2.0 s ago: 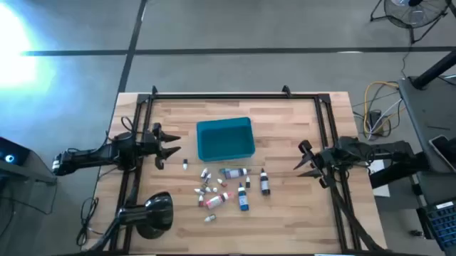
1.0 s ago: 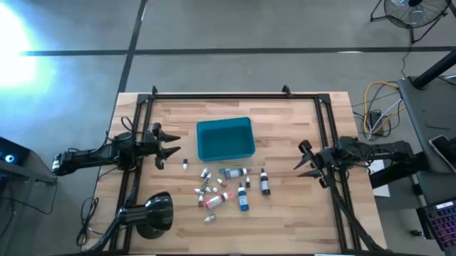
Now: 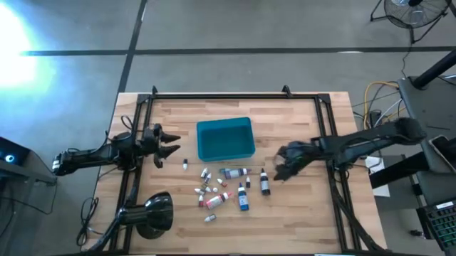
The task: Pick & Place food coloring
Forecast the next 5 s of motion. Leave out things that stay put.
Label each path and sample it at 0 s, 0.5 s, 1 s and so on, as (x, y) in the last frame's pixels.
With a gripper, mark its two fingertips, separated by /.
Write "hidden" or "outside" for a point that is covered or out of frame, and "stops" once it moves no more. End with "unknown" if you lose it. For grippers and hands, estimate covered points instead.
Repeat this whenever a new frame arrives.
large black food coloring bottle: (264, 183) (264, 183) (264, 186) (268, 191) (269, 190) (269, 189) (269, 189) (270, 189) (263, 172) (254, 151) (248, 140)
robot's right gripper: (273, 180)/(275, 178) (256, 175)/(264, 173) (259, 178)/(267, 175) (264, 175)/(265, 175) (264, 177)/(272, 174) (259, 184)/(270, 181) (263, 183)/(272, 179) (265, 183)/(269, 181) (250, 154)/(253, 152) (244, 130)/(248, 128) (247, 138)/(251, 137)

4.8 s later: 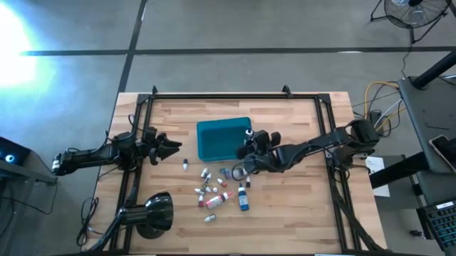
large black food coloring bottle: (249, 138) (246, 143) (244, 148) stops
robot's left gripper: (182, 146)/(181, 150) (182, 146)/(181, 149) (182, 146)/(181, 149) (182, 146)/(181, 149) (180, 137)/(179, 136) (182, 153)/(181, 154) (181, 157)/(182, 160) stops
robot's right gripper: (247, 133)/(251, 132) (246, 142)/(252, 139) (242, 146)/(249, 141) (238, 143)/(247, 137) (254, 144)/(262, 136) (265, 169)/(273, 163) (247, 183)/(256, 180) (234, 191)/(242, 188) (235, 192)/(242, 189) (239, 192)/(245, 190) (238, 186)/(242, 184)

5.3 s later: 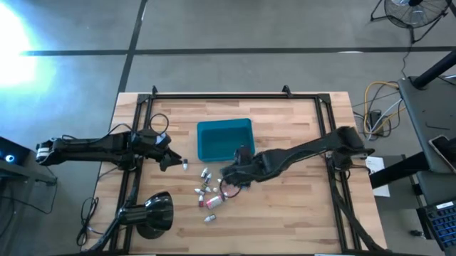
large blue food coloring bottle: hidden (244, 132) (255, 137) (272, 139) (280, 142) (277, 144) (273, 144) (270, 143) hidden hidden hidden
robot's right gripper: (235, 165)/(239, 163) (242, 127)/(247, 124) (254, 133)/(259, 131) (275, 135)/(279, 134) (280, 138)/(285, 137) (278, 141)/(284, 140) (276, 142)/(282, 141) (275, 140)/(283, 139) (274, 141)/(283, 141) (267, 141)/(277, 137) (269, 142)/(277, 137)

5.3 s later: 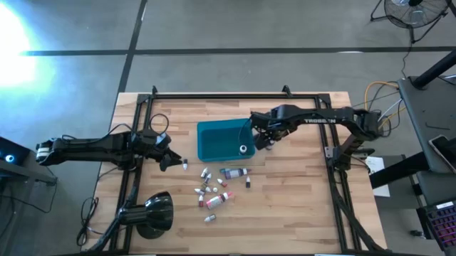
large blue food coloring bottle: (270, 143) (270, 143) (270, 143) (270, 142) hidden hidden hidden hidden (242, 127) stops
robot's right gripper: (267, 142)/(275, 137) (268, 142)/(276, 137) (268, 143)/(273, 139) (270, 143)/(275, 140) (267, 130)/(271, 127) (247, 120)/(250, 116) (242, 124)/(245, 121) (240, 126)/(245, 120) (242, 118)/(247, 111) (249, 141)/(250, 132) (256, 172)/(256, 163)

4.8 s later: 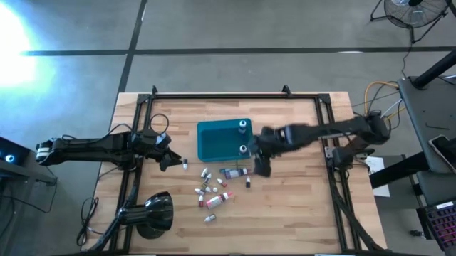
large purple food coloring bottle: (237, 173) (237, 173) (236, 173) (235, 172) (236, 172) (238, 172) (271, 177) (309, 194) (313, 196) stops
robot's right gripper: (255, 161)/(257, 152) (251, 177)/(251, 168) (245, 176)/(245, 168) (245, 177)/(243, 167) (242, 177)/(242, 167) (245, 174)/(245, 169) (284, 180)/(285, 175) (319, 196)/(323, 192) (317, 198)/(321, 194) (313, 198)/(319, 192) (309, 192)/(315, 183)

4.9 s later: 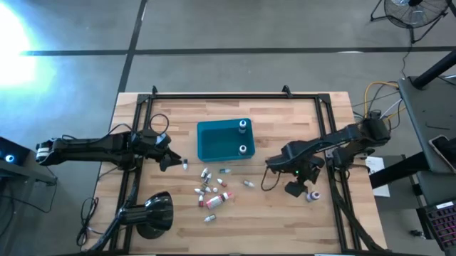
robot's right gripper: (308, 193)/(314, 185) (316, 197)/(320, 185) (316, 197)/(318, 185) (314, 196)/(317, 185) (313, 199)/(317, 188) (311, 199)/(319, 191) (311, 200)/(324, 199) (310, 198)/(322, 198) (310, 196)/(320, 195) (312, 196)/(319, 195) (305, 193)/(310, 192)

